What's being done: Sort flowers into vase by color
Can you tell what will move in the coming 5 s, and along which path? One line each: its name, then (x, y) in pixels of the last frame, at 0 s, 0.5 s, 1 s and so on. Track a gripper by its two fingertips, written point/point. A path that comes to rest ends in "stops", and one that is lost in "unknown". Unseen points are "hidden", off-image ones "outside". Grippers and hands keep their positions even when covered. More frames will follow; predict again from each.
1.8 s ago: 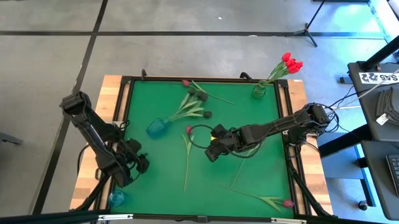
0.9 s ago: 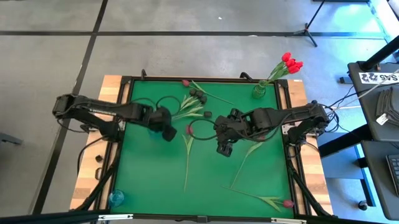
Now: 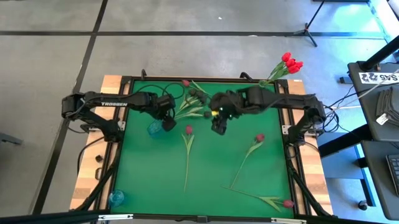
robot's left gripper: (164, 115)/(170, 122) (165, 118)/(169, 125) (166, 118)/(171, 125) (165, 116)/(170, 123) (167, 115)/(171, 121) (170, 114)/(174, 121) (171, 114)/(175, 120) (172, 114)/(175, 121) (172, 112)/(176, 119) stops
robot's right gripper: (212, 122)/(217, 110) (201, 112)/(208, 103) (199, 103)/(204, 93) (196, 97)/(203, 94) (197, 106)/(197, 102) (185, 114)/(185, 113) (189, 95)/(189, 95) (183, 108)/(183, 108) (193, 101)/(193, 101) (186, 112)/(186, 112) (190, 99)/(190, 99)

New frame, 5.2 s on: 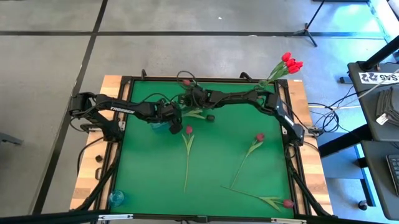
blue glass vase: (161, 124) (160, 126) (156, 129) (155, 128) (155, 128) (155, 128) (155, 128) (157, 127) (160, 125) (173, 116) (189, 105)
bunch of black tulips: (190, 108) (188, 108) (187, 109) (187, 110) (187, 110) (187, 110) (187, 110) (188, 109) (190, 109) (195, 99) (201, 86)
robot's left gripper: (174, 111)/(178, 118) (176, 110)/(180, 117) (178, 111)/(181, 118) (169, 112)/(173, 119) (166, 117)/(171, 122) (164, 120)/(170, 127) (164, 121)/(169, 130) (166, 119)/(170, 125) (171, 115)/(175, 121) (182, 108)/(187, 114) (194, 95)/(200, 100)
robot's right gripper: (186, 103)/(186, 103) (186, 96)/(186, 96) (182, 107)/(182, 107) (186, 100)/(186, 100) (185, 100)/(185, 100) (185, 102)/(185, 102) (185, 102)/(185, 102) (204, 87)/(204, 87) (230, 70)/(230, 70) (230, 84)/(230, 84) (246, 75)/(246, 75)

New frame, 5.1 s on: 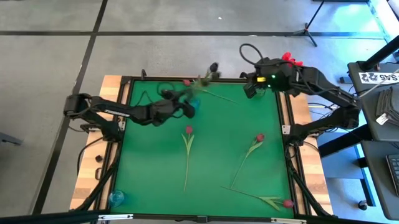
bunch of black tulips: (202, 83) (192, 81) (184, 79) stops
pink tulip: (206, 91) (206, 91) (206, 91) (206, 91) (206, 91) (206, 91) (206, 91) (206, 91) (207, 91) (208, 91) (216, 108)
robot's left gripper: (188, 90)/(193, 94) (178, 93)/(181, 95) (182, 97)/(184, 101) (174, 110)/(178, 118) (174, 113)/(177, 123) (169, 94)/(174, 102) (160, 86)/(165, 92) (150, 82)/(154, 87) (152, 86)/(156, 89) (152, 86)/(157, 90) (155, 91)/(160, 96)
robot's right gripper: (248, 75)/(248, 75) (247, 80)/(247, 80) (244, 81)/(247, 79) (241, 83)/(248, 77) (239, 91)/(248, 81) (233, 88)/(238, 77) (225, 94)/(227, 83) (219, 97)/(221, 87) (219, 99)/(220, 94) (226, 100)/(226, 100) (235, 111)/(235, 111)

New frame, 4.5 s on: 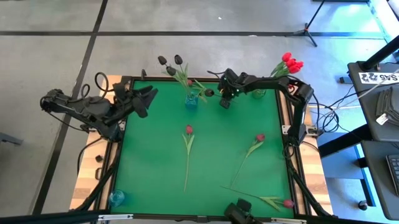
pink tulip: (208, 91) (216, 108) (225, 125) (228, 142) (206, 151) (196, 152) (196, 152) (196, 152) (196, 151) (193, 154) (189, 157)
pink tulip: (188, 153) (188, 153) (188, 153) (188, 153) (182, 154) (176, 155) (175, 155) (175, 155) (172, 154) (160, 154) (148, 154)
pink tulip: (249, 157) (248, 159) (247, 162) (244, 166) (233, 172) (224, 172) (221, 171) (221, 171) (219, 170) (217, 169) (216, 169)
robot's left gripper: (152, 86)/(157, 90) (155, 91)/(160, 96) (157, 99)/(162, 106) (162, 117)/(164, 128) (171, 147)/(174, 157) (174, 165)/(180, 172) (167, 149)/(176, 152) (172, 147)/(181, 148) (171, 148)/(176, 148) (164, 143)/(164, 143) (156, 149)/(156, 149)
robot's right gripper: (226, 100)/(226, 100) (235, 111)/(235, 111) (245, 131)/(245, 131) (245, 159)/(245, 159) (225, 158)/(225, 158) (217, 163)/(219, 157) (221, 169)/(225, 159) (220, 167)/(225, 158) (221, 166)/(225, 157) (221, 162)/(225, 153) (218, 168)/(221, 158)

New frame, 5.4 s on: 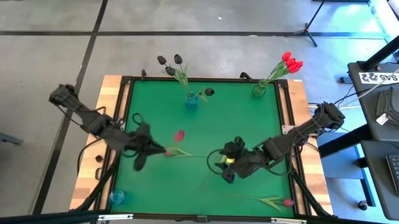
pink tulip: (156, 153) (134, 184) (117, 198) (114, 198) (112, 198) (112, 197) (112, 197) (118, 203) (116, 206) stops
robot's left gripper: (166, 150)/(165, 150) (129, 193)/(128, 193) (115, 201)/(115, 201) (111, 198)/(111, 198) (110, 199)/(110, 199) (111, 198)/(110, 198) (110, 197)/(110, 198) (113, 195)/(106, 200) (118, 173)/(110, 180) (128, 162)/(122, 169) (154, 144)/(152, 151)
robot's right gripper: (216, 164)/(220, 154) (209, 144)/(216, 139) (208, 143)/(216, 139) (208, 142)/(216, 140) (210, 141)/(218, 139) (211, 141)/(219, 139) (211, 141)/(219, 139) (212, 142)/(221, 140) (210, 142)/(219, 140) (203, 147)/(212, 143) (203, 152)/(211, 145)

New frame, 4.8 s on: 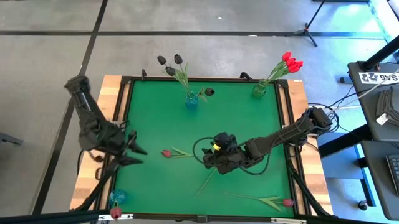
pink tulip: (188, 154) (188, 154) (188, 154) (185, 158) (182, 162) (181, 166) (180, 163) (183, 154) (184, 149) stops
robot's left gripper: (146, 156)/(142, 163) (164, 135)/(164, 141) (167, 145)/(167, 149) (164, 157)/(165, 161) (164, 161)/(166, 163) (159, 166)/(163, 168) (164, 172)/(167, 173) (164, 156)/(168, 157) (162, 144)/(166, 143) (168, 142)/(171, 139) (169, 143)/(172, 140)
robot's right gripper: (203, 149)/(211, 143) (204, 154)/(209, 144) (192, 165)/(194, 154) (204, 166)/(207, 156) (193, 173)/(195, 163) (193, 169)/(196, 159) (193, 168)/(196, 159) (192, 166)/(196, 157) stops

